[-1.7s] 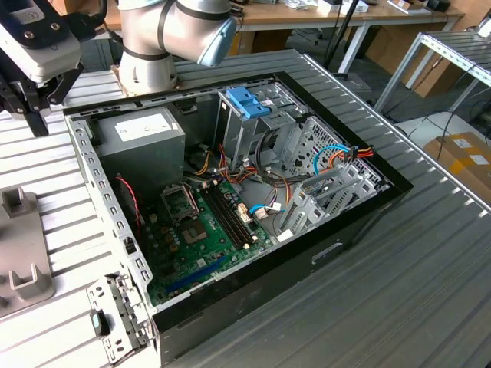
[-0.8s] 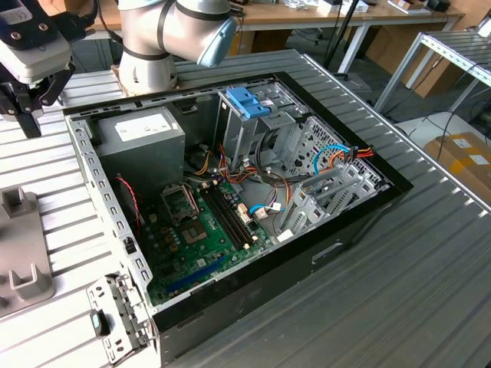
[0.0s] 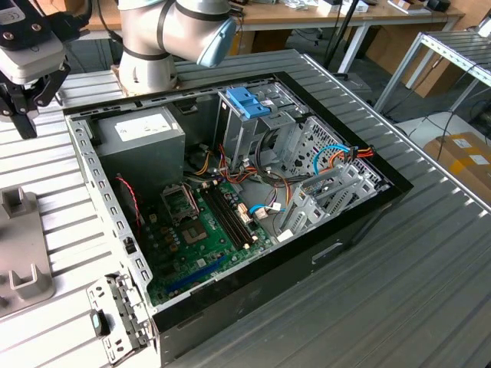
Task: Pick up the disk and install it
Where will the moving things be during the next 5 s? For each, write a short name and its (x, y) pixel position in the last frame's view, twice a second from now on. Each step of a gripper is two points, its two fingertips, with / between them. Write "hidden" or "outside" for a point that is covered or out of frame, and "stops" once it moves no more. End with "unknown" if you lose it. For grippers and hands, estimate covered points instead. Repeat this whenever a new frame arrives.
gripper: (32, 139)/(32, 139) (29, 140)/(29, 140) (26, 141)/(26, 141) (24, 141)/(23, 141) (21, 142)/(21, 142) (18, 142)/(17, 143) (15, 143)/(15, 143) (12, 144)/(12, 144) (9, 144)/(9, 144) (6, 145)/(6, 145) (3, 146)/(3, 146)

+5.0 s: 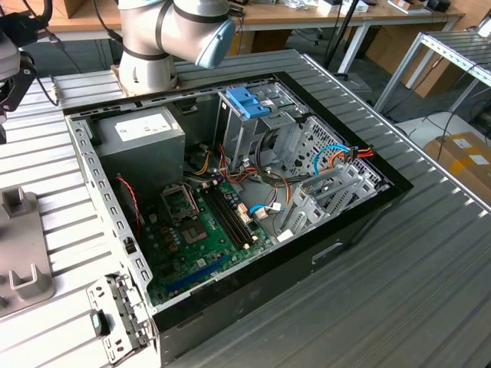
gripper: (3, 146)/(3, 146) outside outside outside outside outside outside outside outside outside outside

